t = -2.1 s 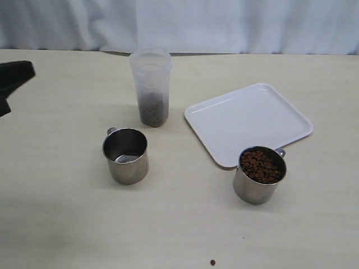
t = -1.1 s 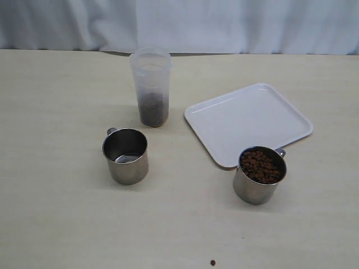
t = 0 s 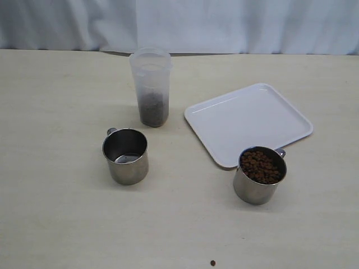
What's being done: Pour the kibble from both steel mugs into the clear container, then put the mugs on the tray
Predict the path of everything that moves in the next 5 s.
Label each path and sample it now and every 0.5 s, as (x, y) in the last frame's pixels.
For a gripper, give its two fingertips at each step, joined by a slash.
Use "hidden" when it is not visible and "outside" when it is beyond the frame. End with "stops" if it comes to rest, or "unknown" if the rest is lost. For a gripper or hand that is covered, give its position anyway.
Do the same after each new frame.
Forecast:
robot's right gripper: outside outside outside outside (291, 196)/(293, 195) (269, 206)/(271, 204) (273, 197)/(293, 186) (261, 191)/(289, 174) (257, 196)/(284, 178) (255, 192)/(282, 174) (254, 181)/(282, 163)

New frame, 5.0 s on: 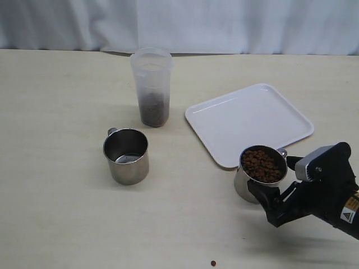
steel mug: (260, 174) (260, 174) (260, 174) (260, 174) (260, 174) (260, 174) (256, 171) (253, 171) (255, 171) (260, 149) (263, 110)
robot's right gripper: (254, 181)/(282, 163) (253, 193)/(280, 173) (246, 195)/(271, 175) (240, 186)/(264, 165) (240, 185)/(264, 166) (238, 188)/(261, 169) (233, 184)/(256, 163) (234, 182)/(254, 164) (234, 184)/(254, 165) (238, 163)/(260, 145) (242, 128)/(265, 112)

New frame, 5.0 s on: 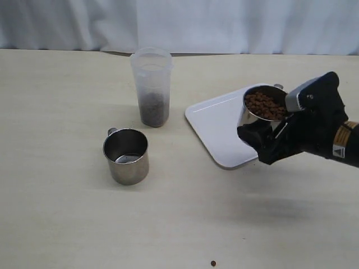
steel mug: (263, 110) (263, 55) (233, 43) (200, 26) (203, 28) (209, 29) (215, 29) (237, 44) (238, 47) (238, 50) (233, 45)
robot's right gripper: (242, 128)/(265, 112) (240, 72)/(263, 54) (213, 58)/(235, 42) (184, 38)/(207, 20) (187, 40)/(210, 22) (185, 41)/(207, 23) (201, 40)/(222, 17) (224, 55)/(245, 31) (223, 61)/(247, 43) (224, 61)/(248, 43) (226, 55)/(250, 36)

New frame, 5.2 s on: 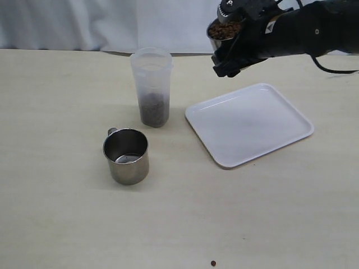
steel mug: (231, 43) (198, 36) (198, 34) (198, 36) (190, 32) (187, 34) (191, 32) (190, 32) (186, 31) (178, 32) (174, 33)
robot's right gripper: (218, 57)/(242, 37) (186, 50)/(209, 28) (188, 48)/(209, 24) (187, 52)/(204, 25) (183, 48)/(200, 20) (181, 50)/(195, 21) (185, 42)/(199, 11) (186, 49)/(197, 18) (181, 54)/(190, 23) (181, 44)/(190, 11) (179, 48)/(183, 14)

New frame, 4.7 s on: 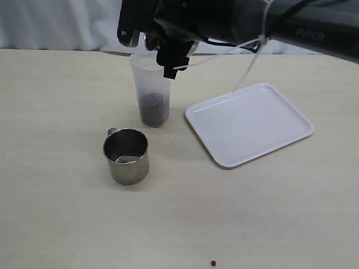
robot's right gripper: (173, 49)/(179, 15) (181, 47)/(184, 13) (184, 48)/(186, 15) (179, 46)/(179, 12) (184, 42)/(182, 8) (185, 42)/(181, 8) (185, 42)/(180, 8) (187, 39)/(181, 5) (187, 37)/(180, 3) (187, 36)/(179, 2) (186, 34)/(178, 0)

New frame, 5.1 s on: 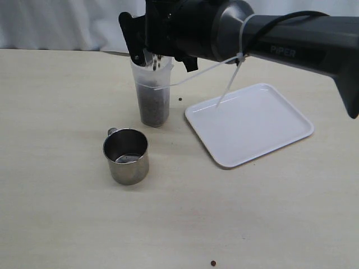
steel mug: (174, 27) (174, 26) (173, 26) (173, 25) (173, 25) (164, 30) (165, 31) (164, 30) stops
robot's right gripper: (187, 34)/(178, 0) (187, 34)/(177, 1) (188, 28)/outside (189, 24)/outside (189, 23)/outside (176, 24)/outside (179, 28)/outside (182, 19)/outside (186, 16)/outside (186, 11)/outside outside

